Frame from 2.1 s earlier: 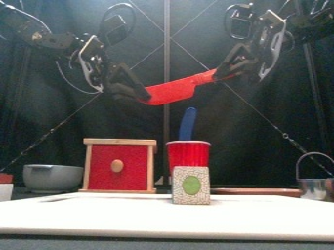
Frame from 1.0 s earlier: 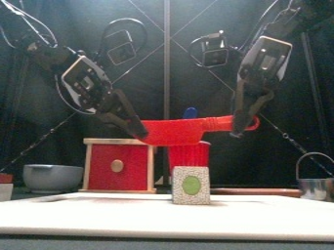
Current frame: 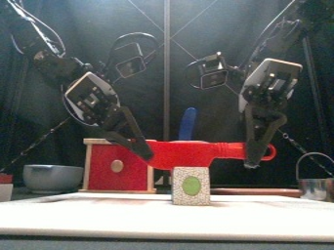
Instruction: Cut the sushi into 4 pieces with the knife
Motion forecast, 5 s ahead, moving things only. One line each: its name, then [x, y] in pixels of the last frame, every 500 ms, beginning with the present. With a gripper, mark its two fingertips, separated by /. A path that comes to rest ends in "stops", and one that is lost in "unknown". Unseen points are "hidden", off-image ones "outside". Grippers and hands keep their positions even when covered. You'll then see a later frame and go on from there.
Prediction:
red toy knife: [200, 154] [200, 153] [201, 153] [201, 173] [203, 180] [200, 172] [201, 145] [204, 146] [206, 150] [204, 149] [202, 147]
robot's left gripper: [133, 162]/[131, 162] [131, 162]/[129, 161] [130, 161]/[128, 161] [126, 180]/[123, 180] [132, 190]/[130, 190] [135, 183]/[134, 183] [139, 143]/[136, 142] [133, 152]/[131, 151] [131, 161]/[128, 160] [130, 155]/[128, 154] [129, 150]/[126, 149]
robot's right gripper: [242, 161]/[241, 162] [241, 157]/[240, 159] [241, 156]/[239, 157] [245, 172]/[243, 173] [241, 184]/[240, 184] [232, 170]/[232, 171] [241, 142]/[240, 143] [245, 147]/[243, 148] [245, 154]/[244, 155] [243, 151]/[241, 152] [244, 146]/[242, 148]

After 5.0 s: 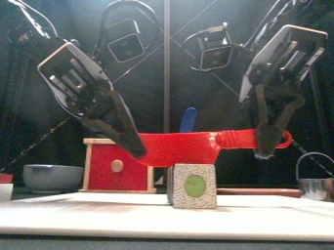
red toy knife: [202, 147] [202, 151] [206, 177] [209, 183] [204, 182] [201, 168] [199, 143] [202, 142] [207, 146] [210, 147] [206, 151]
robot's left gripper: [130, 150]/[127, 148] [127, 159]/[124, 158] [124, 193]/[121, 194] [130, 198]/[127, 198] [131, 199]/[129, 200] [137, 182]/[136, 182] [126, 151]/[123, 150] [126, 159]/[123, 158] [128, 165]/[124, 164] [128, 158]/[124, 156] [123, 166]/[119, 165]
robot's right gripper: [244, 147]/[242, 148] [244, 147]/[243, 149] [256, 186]/[254, 187] [246, 185]/[245, 186] [236, 185]/[235, 185] [230, 170]/[229, 171] [243, 137]/[241, 139] [249, 142]/[248, 144] [253, 156]/[252, 157] [250, 152]/[249, 153] [250, 151]/[248, 152]

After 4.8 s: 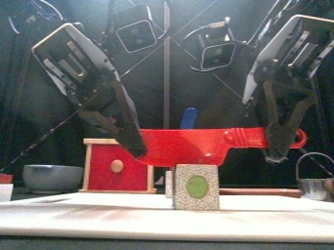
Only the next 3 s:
red toy knife: [208, 146] [204, 160] [210, 175] [213, 183] [208, 182] [201, 176] [204, 166]
robot's left gripper: [125, 160]/[122, 159] [123, 169]/[119, 168] [116, 203]/[111, 204] [122, 203]/[118, 204] [131, 198]/[128, 199] [132, 185]/[128, 185] [142, 163]/[128, 159]
robot's right gripper: [249, 150]/[248, 151] [248, 152]/[247, 153] [261, 187]/[259, 188] [260, 189]/[258, 189] [245, 184]/[244, 184] [240, 171]/[239, 171] [250, 161]/[249, 162]

